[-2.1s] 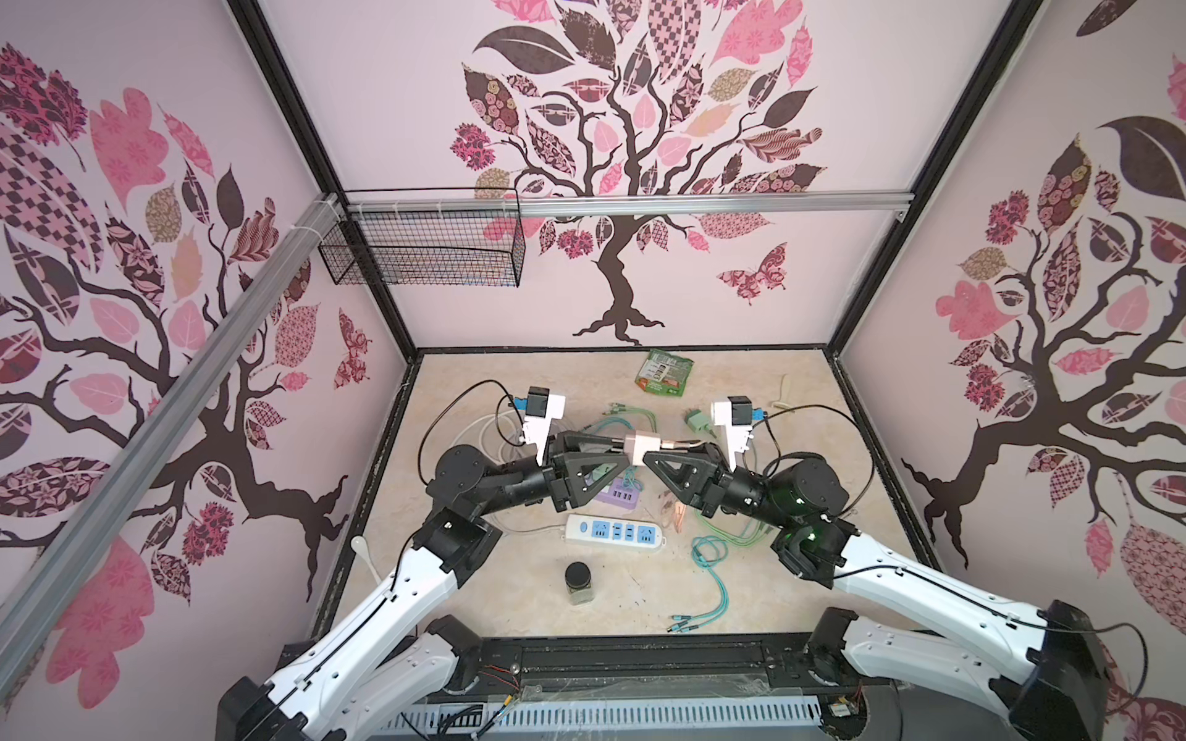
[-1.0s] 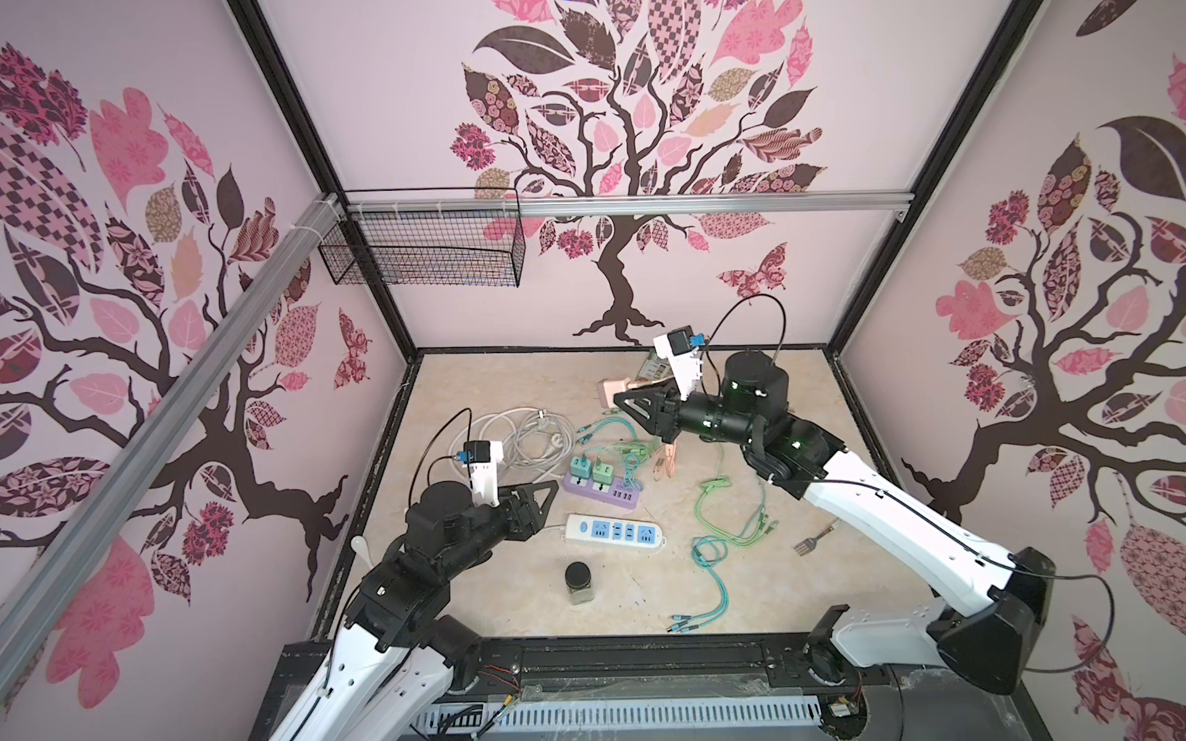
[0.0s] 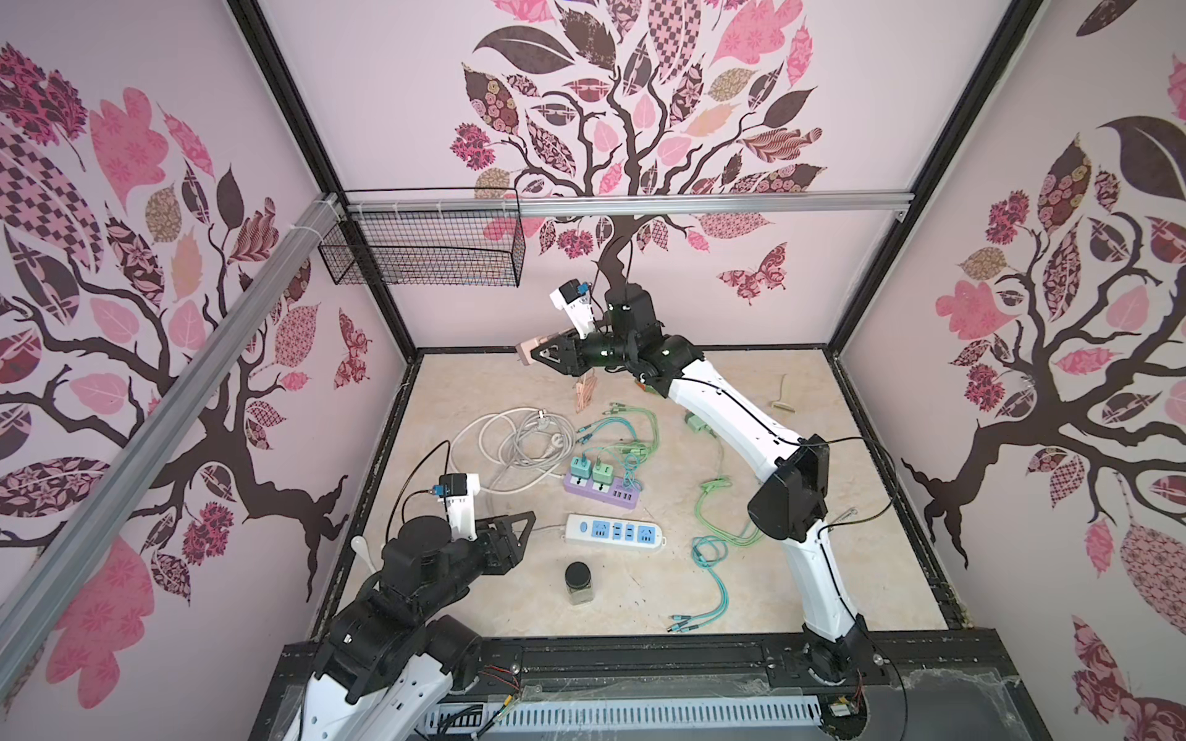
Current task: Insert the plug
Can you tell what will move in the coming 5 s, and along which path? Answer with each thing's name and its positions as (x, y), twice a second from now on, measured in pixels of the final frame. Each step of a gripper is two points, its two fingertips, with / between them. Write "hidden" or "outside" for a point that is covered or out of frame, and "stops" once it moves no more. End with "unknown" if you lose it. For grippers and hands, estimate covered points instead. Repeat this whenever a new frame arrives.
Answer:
pink charger plug: (532, 350) (539, 434) (561, 476) (579, 492) (594, 504) (601, 514) (601, 520) stops
robot's left gripper: (510, 519)/(535, 517) (512, 521)/(534, 516) (522, 528)/(540, 520) (538, 526)/(552, 519) (554, 525)/(567, 520) (567, 528)/(576, 524) stops
robot's right gripper: (530, 354)/(538, 350) (540, 470)/(546, 463) (562, 477)/(568, 468) (578, 499)/(583, 488) (596, 511)/(601, 500) (601, 524)/(606, 513) stops

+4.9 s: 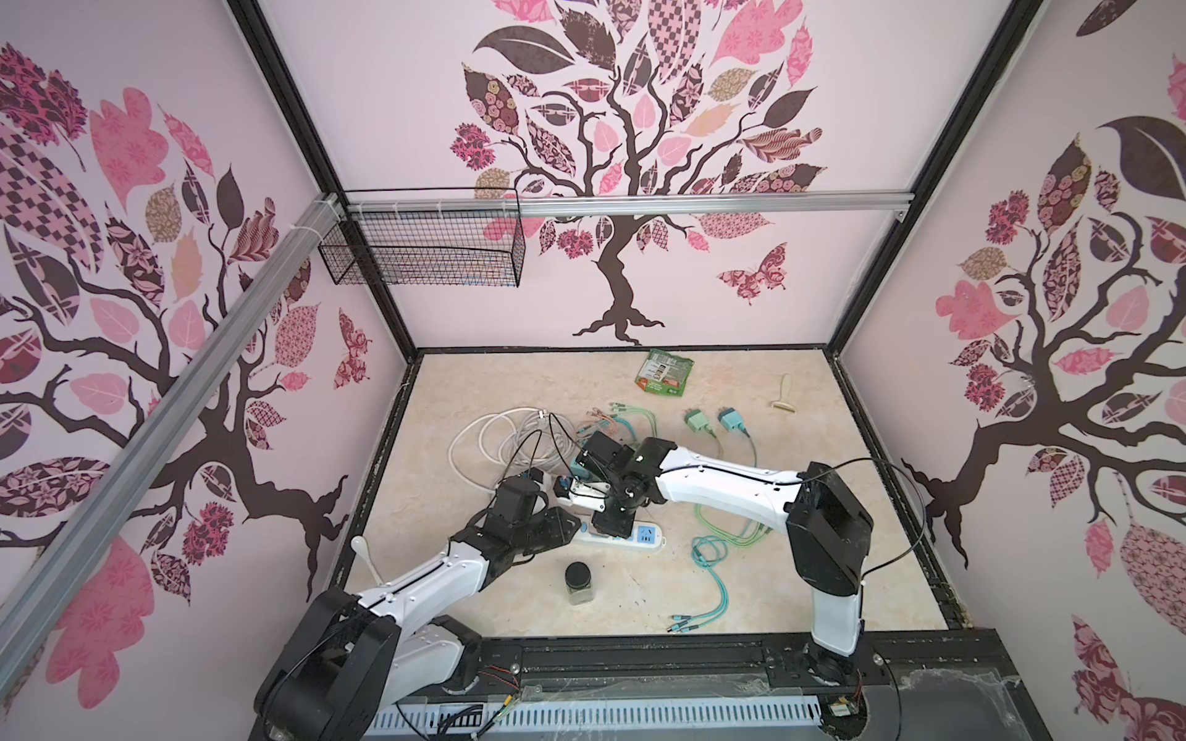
robot's left gripper: (570, 527)/(579, 524) (569, 527)/(578, 524) (566, 528)/(575, 525) (559, 538)/(568, 535) (555, 539)/(566, 535) (551, 540)/(564, 535) (549, 539)/(564, 534) (545, 538)/(563, 532) (543, 532)/(562, 525) stops
robot's right gripper: (601, 531)/(604, 519) (602, 532)/(605, 519) (603, 533)/(606, 520) (603, 534)/(606, 520) (602, 533)/(605, 520) (601, 539)/(607, 517) (603, 539)/(615, 508) (636, 521)/(656, 492) (677, 483)/(708, 467) (708, 461)/(742, 454) (694, 442)/(726, 436)

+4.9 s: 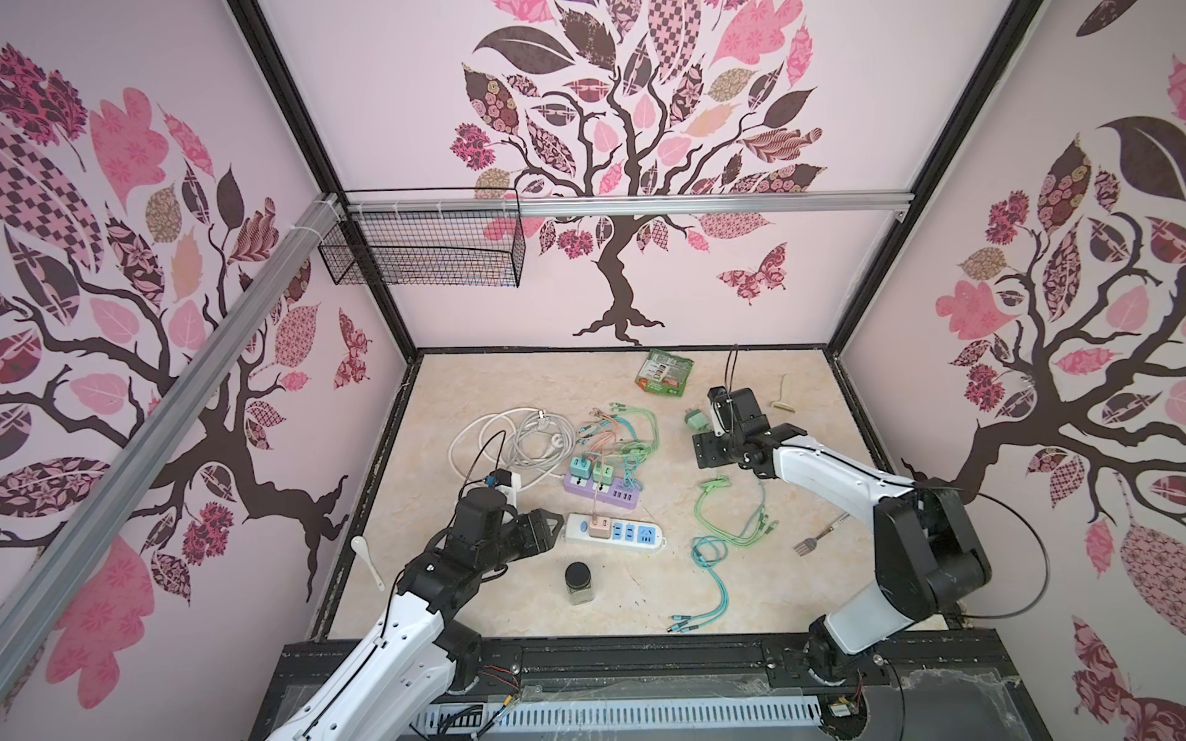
green charger plug: (699, 421) (699, 421) hidden hidden hidden (693, 400) (680, 394) (672, 412) (663, 430) (662, 441) (660, 443)
robot's left gripper: (539, 527)/(562, 520) (537, 525)/(561, 519) (535, 521)/(560, 515) (534, 522)/(559, 517) (533, 522)/(559, 517) (539, 511)/(565, 506) (560, 471)/(585, 468) (593, 453)/(613, 448) (626, 442)/(646, 439) (633, 445)/(652, 441) (640, 444)/(654, 440)
robot's right gripper: (696, 448)/(730, 441) (691, 429)/(718, 423) (685, 428)/(710, 422) (686, 426)/(707, 421) (688, 425)/(704, 421) (690, 403)/(707, 399) (671, 394)/(688, 387) (664, 417)/(680, 406) (654, 449)/(667, 435) (651, 455)/(663, 440) (648, 458)/(660, 441)

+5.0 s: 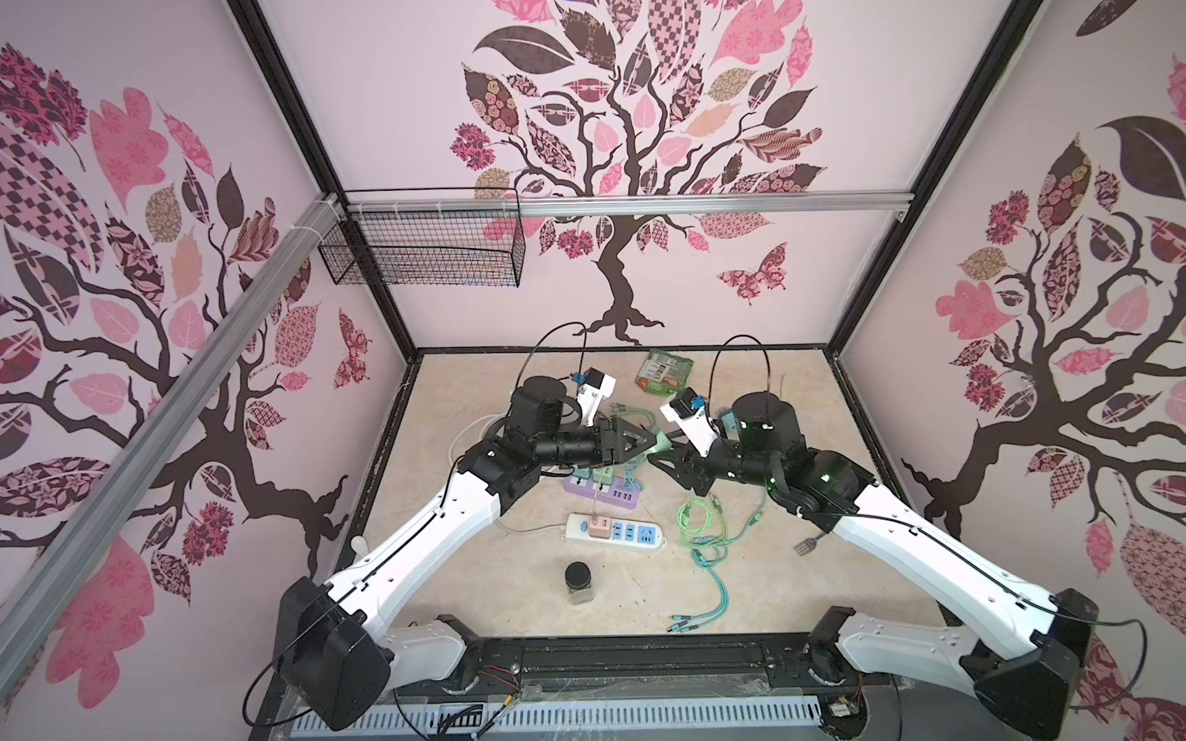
robot's left gripper: (640, 444)/(654, 440) (646, 444)/(654, 442) (647, 442)/(654, 440) (650, 432)/(656, 430) (647, 425)/(650, 426) (647, 424)/(649, 427) (651, 427)/(652, 430) (651, 428)/(651, 433) (653, 430)/(654, 436) (638, 446)/(645, 456) (580, 469)/(598, 473)
robot's right gripper: (648, 458)/(660, 441) (649, 459)/(661, 441) (653, 456)/(675, 429) (669, 484)/(682, 463) (666, 459)/(671, 449) (665, 445)/(665, 437) (666, 441)/(664, 434) (665, 436)/(662, 429) (663, 433)/(661, 429) (662, 434)/(663, 430) (655, 428)/(662, 426)

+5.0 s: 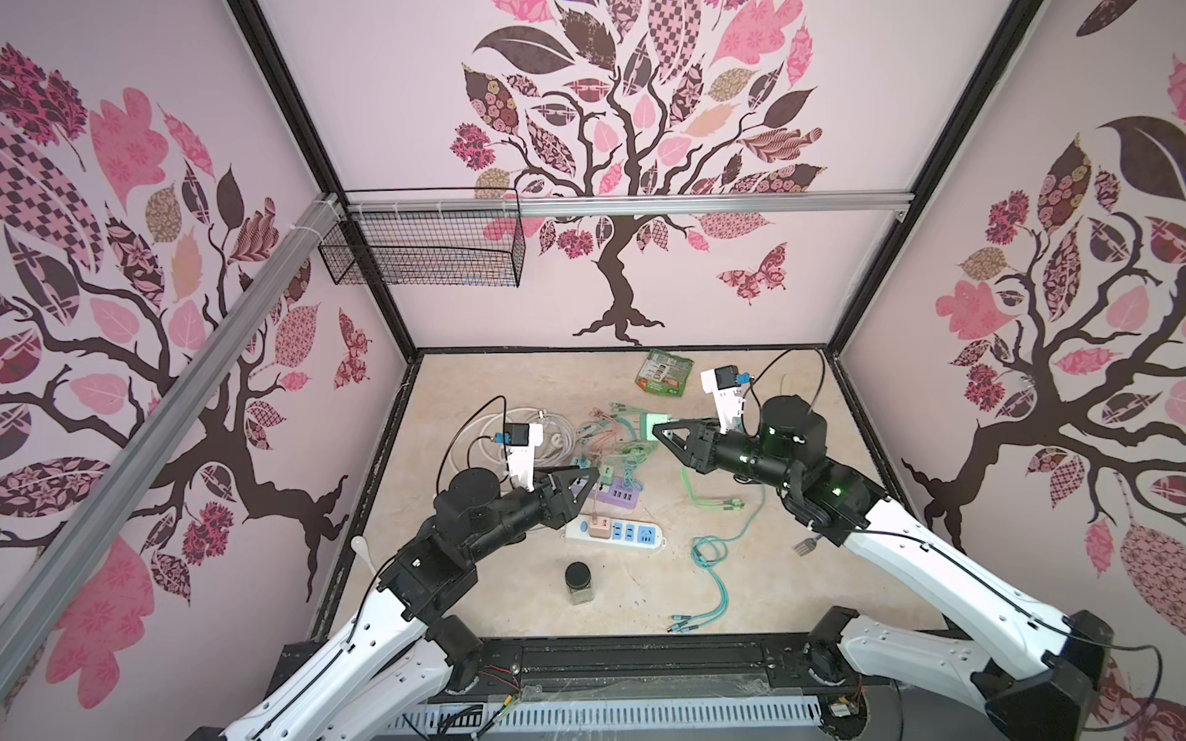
green charger plug: (656, 428) (639, 389) (647, 436) (648, 474) (645, 489) hidden hidden hidden hidden hidden hidden
robot's left gripper: (580, 469)/(598, 473) (551, 502)/(571, 498) (552, 525)/(572, 520) (559, 528)/(577, 523) (562, 532)/(579, 527) stops
robot's right gripper: (655, 428)/(662, 426) (638, 389)/(647, 389) (643, 449)/(653, 449) (642, 477)/(652, 477) (639, 495)/(650, 495) (640, 503)/(652, 505) (642, 521)/(654, 522) (635, 526)/(648, 527) stops

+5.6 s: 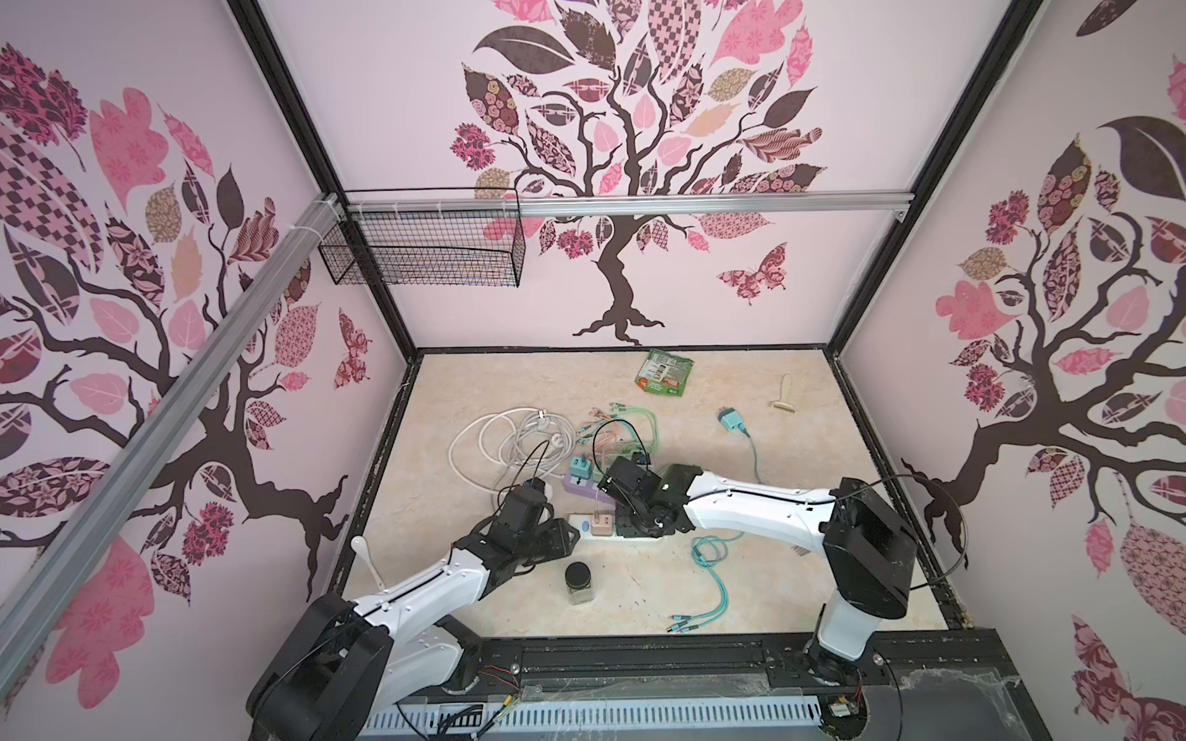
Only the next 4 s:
robot's right gripper: (628, 522)/(641, 521) (627, 523)/(640, 523) (627, 523)/(640, 524) (626, 523)/(639, 524) (625, 523)/(638, 523) (625, 523)/(639, 523) (618, 530)/(642, 529) (617, 530)/(648, 528) (606, 554)/(640, 548)

